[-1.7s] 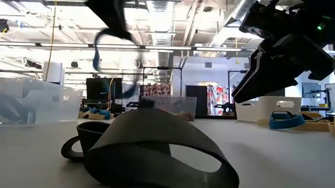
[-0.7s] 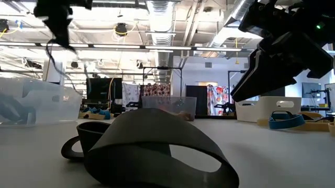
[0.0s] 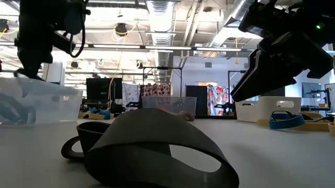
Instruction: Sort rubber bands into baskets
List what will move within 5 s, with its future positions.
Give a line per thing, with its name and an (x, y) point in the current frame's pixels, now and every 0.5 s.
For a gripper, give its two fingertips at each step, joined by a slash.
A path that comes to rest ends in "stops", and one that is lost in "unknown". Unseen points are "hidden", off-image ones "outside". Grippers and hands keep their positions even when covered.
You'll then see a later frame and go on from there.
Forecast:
blue rubber band: (40, 96) (51, 102) (63, 108) (75, 114) (71, 111) (61, 103) (68, 108) (79, 109) stops
blue rubber band: (14, 109) (24, 110) (35, 110) (45, 111) (45, 105) (47, 93) (55, 107) (68, 108) stops
translucent plastic basket: (38, 102) (43, 102) (48, 102) (53, 102) (52, 100) (44, 96) (40, 102) (46, 103) stops
small black rubber band: hidden hidden hidden hidden hidden hidden hidden hidden hidden (126, 117) (159, 86)
robot's left gripper: (30, 78)/(30, 78) (39, 94)/(39, 94) (60, 93)/(62, 95) (96, 69)/(100, 68) (101, 84)/(99, 81) (82, 109)/(78, 112) (94, 94)/(91, 97) (113, 58)/(108, 57) (108, 45)/(96, 41) (98, 73)/(86, 76) (111, 76)/(101, 80)
robot's right gripper: (234, 99)/(232, 95) (234, 99)/(232, 95) (234, 99)/(232, 95) (234, 99)/(232, 95) (211, 107)/(209, 103) (209, 113)/(207, 108) (209, 113)/(207, 108) (176, 90)/(176, 90) (135, 129)/(138, 126) (129, 128)/(129, 128) (162, 83)/(162, 83)

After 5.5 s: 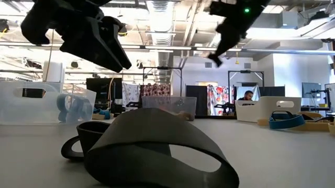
small black rubber band: (215, 60) (250, 72) hidden hidden hidden hidden hidden hidden hidden hidden hidden
black rubber band loop: (84, 148) (84, 148) (84, 148) (84, 148) (84, 148) (87, 147) (98, 145) (130, 132) (168, 106) (177, 104) (180, 107)
wide black rubber band: (124, 143) (124, 143) (124, 143) (124, 143) (124, 143) (127, 143) (133, 143) (140, 143) stops
robot's left gripper: (129, 67)/(121, 71) (130, 65)/(122, 69) (130, 66)/(121, 69) (126, 65)/(113, 64) (116, 100)/(90, 98) (116, 115)/(76, 107) (122, 136)/(94, 137) (122, 135)/(121, 136) (162, 110)/(162, 110) (166, 105)/(166, 105) (172, 105)/(170, 106)
robot's right gripper: (215, 56)/(215, 56) (249, 69)/(249, 69) (265, 88)/(265, 88) (264, 95)/(267, 94) (249, 88)/(255, 85) (240, 70)/(244, 69) (236, 51)/(235, 54) (237, 57)/(226, 61) (203, 87)/(188, 87) (181, 95)/(175, 93) (179, 103)/(179, 102)

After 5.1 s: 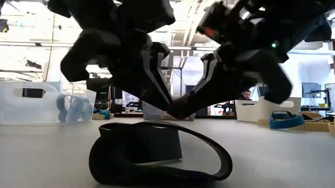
black rubber band loop: (181, 108) (198, 70) (218, 51) (238, 54) (253, 68) (256, 78) (256, 78) (258, 79) (259, 83) (260, 88) (261, 93)
robot's left gripper: (169, 104)/(166, 107) (148, 49)/(142, 53) (117, 16)/(112, 16) (107, 0)/outside (108, 3)/outside stops
robot's right gripper: (183, 107)/(183, 107) (198, 67)/(198, 67) (219, 50)/(220, 50) (238, 54)/(238, 54) (255, 71)/(255, 71) (256, 80)/(257, 80) (255, 80)/(256, 80) (257, 81)/(258, 81) (261, 83)/(262, 83) (265, 96)/(265, 95) (262, 96)/(263, 95)

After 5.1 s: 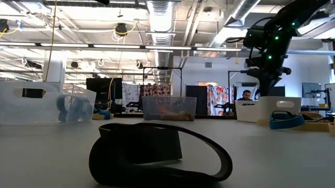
robot's right gripper: (261, 96)/(262, 95) (261, 97)/(267, 95) (254, 88)/(259, 88) (248, 79)/(253, 79) (248, 79)/(253, 79) (247, 78)/(251, 78) (246, 74)/(249, 73) (248, 65)/(250, 66) (247, 59)/(249, 61) (245, 53)/(246, 56) (249, 71)/(243, 73)

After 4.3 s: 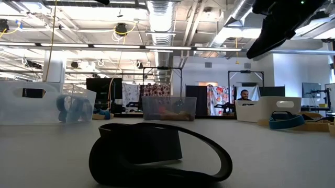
large wide black rubber band: (160, 154) (160, 154) (160, 154) (160, 154) (152, 156) (126, 149) (172, 82) (229, 33) (254, 50) (258, 75) (257, 91)
wide black rubber band: (140, 143) (140, 143) (140, 143) (140, 143) (139, 143) (133, 143) stops
robot's right gripper: (247, 55)/(248, 57) (248, 65)/(246, 67) (250, 65)/(233, 71) (287, 83)/(229, 99) (214, 150)/(180, 146) (168, 187)/(156, 176) (206, 73)/(205, 74) (239, 36)/(238, 36) (261, 51)/(261, 51) (261, 80)/(261, 80) (258, 93)/(259, 93)

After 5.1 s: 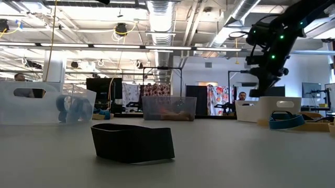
large wide black rubber band: (258, 93) (255, 105) hidden hidden hidden hidden hidden hidden hidden hidden hidden
wide black rubber band: (133, 143) (133, 143) (133, 143) (133, 143) (133, 143) (133, 143) (133, 143) (139, 139) (149, 122) (166, 44) (187, 35)
robot's right gripper: (259, 95)/(260, 95) (260, 97)/(264, 96) (247, 85)/(250, 87) (244, 50)/(235, 57) (254, 62)/(231, 70) (266, 93)/(217, 97) (177, 127)/(156, 126) (148, 148)/(140, 143) (150, 129)/(149, 128) (169, 50)/(168, 50) (188, 39)/(188, 39)

